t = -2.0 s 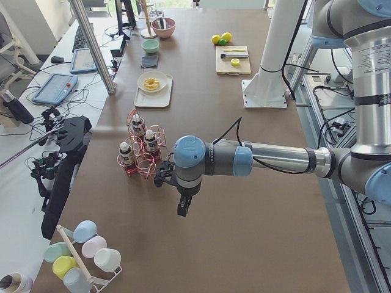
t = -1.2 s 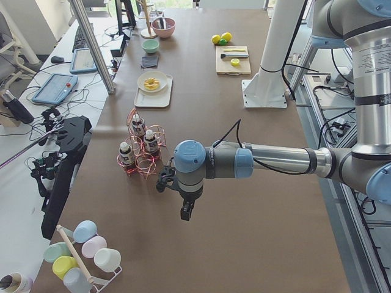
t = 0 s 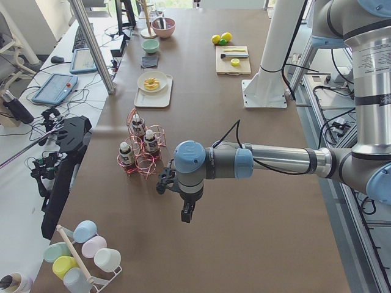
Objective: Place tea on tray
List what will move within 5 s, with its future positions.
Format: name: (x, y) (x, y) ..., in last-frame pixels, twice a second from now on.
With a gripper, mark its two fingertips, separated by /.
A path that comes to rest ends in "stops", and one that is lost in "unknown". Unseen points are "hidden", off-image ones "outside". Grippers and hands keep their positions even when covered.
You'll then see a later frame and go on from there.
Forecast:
robot's left gripper: (189, 218)/(196, 196) (189, 218)/(196, 196) (189, 216)/(195, 194) (188, 215)/(195, 193) (187, 212)/(194, 191) (175, 184)/(182, 164) (159, 151)/(167, 135) (153, 137)/(160, 123) (148, 138)/(155, 125) (149, 141)/(156, 128) (149, 140)/(154, 130)

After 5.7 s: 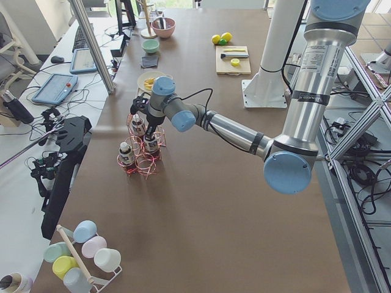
tea bottle with white cap: (151, 143) (149, 142) (149, 134) (151, 124) (159, 111) (173, 96) (185, 86) (192, 84) (197, 83) stops
robot's left gripper: (149, 139)/(153, 132) (146, 135)/(149, 130) (142, 125)/(145, 120) (146, 111)/(149, 106) (162, 96)/(165, 91) (177, 79)/(179, 75) (188, 73)/(189, 70) (196, 73)/(197, 69) stops

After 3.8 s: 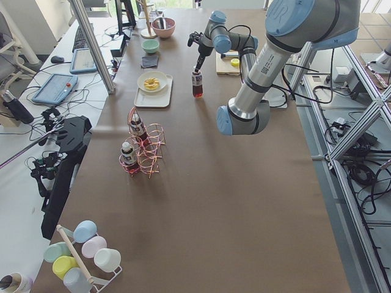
robot's left gripper: (196, 73)/(197, 69) (196, 71)/(197, 68) (197, 71)/(198, 68) (197, 69)/(199, 65) (194, 68)/(197, 59) (181, 78)/(186, 68) (166, 94)/(175, 84) (163, 99)/(173, 89) (164, 104)/(174, 93) stops
robot's right gripper: (199, 8)/(196, 4) (199, 8)/(196, 4) (199, 8)/(196, 4) (196, 7)/(193, 3) (190, 10)/(187, 6) (188, 24)/(187, 20) (196, 47)/(194, 43) (199, 61)/(195, 55) (199, 68)/(195, 62) (200, 70)/(197, 65) (199, 70)/(197, 67)

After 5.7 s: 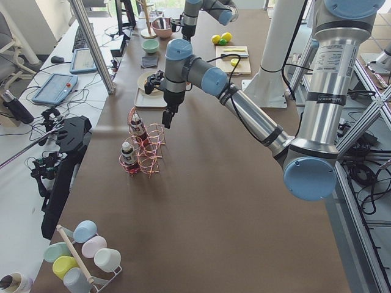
robot's left gripper: (167, 127)/(175, 113) (172, 143)/(178, 127) (181, 151)/(187, 135) (183, 152)/(189, 135) (183, 152)/(189, 135) (182, 152)/(188, 136) (182, 157)/(187, 139) (179, 167)/(183, 149) (179, 167)/(183, 148) (184, 173)/(186, 154) (184, 192)/(186, 171)
robot's right gripper: (185, 59)/(184, 56) (163, 60)/(163, 57) (149, 70)/(149, 67) (147, 76)/(148, 72) (147, 77)/(148, 74) (147, 77)/(148, 69) (153, 60)/(154, 52) (167, 24)/(165, 18) (184, 2)/outside outside outside

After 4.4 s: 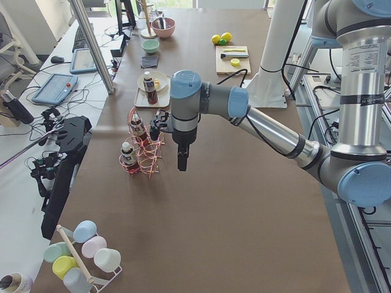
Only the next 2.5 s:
robot's left gripper: (182, 169)/(185, 150) (185, 189)/(187, 169) (184, 195)/(186, 174) (184, 197)/(186, 175) (184, 207)/(186, 185) (183, 211)/(186, 188)
robot's right gripper: outside outside outside outside outside (197, 1)/outside

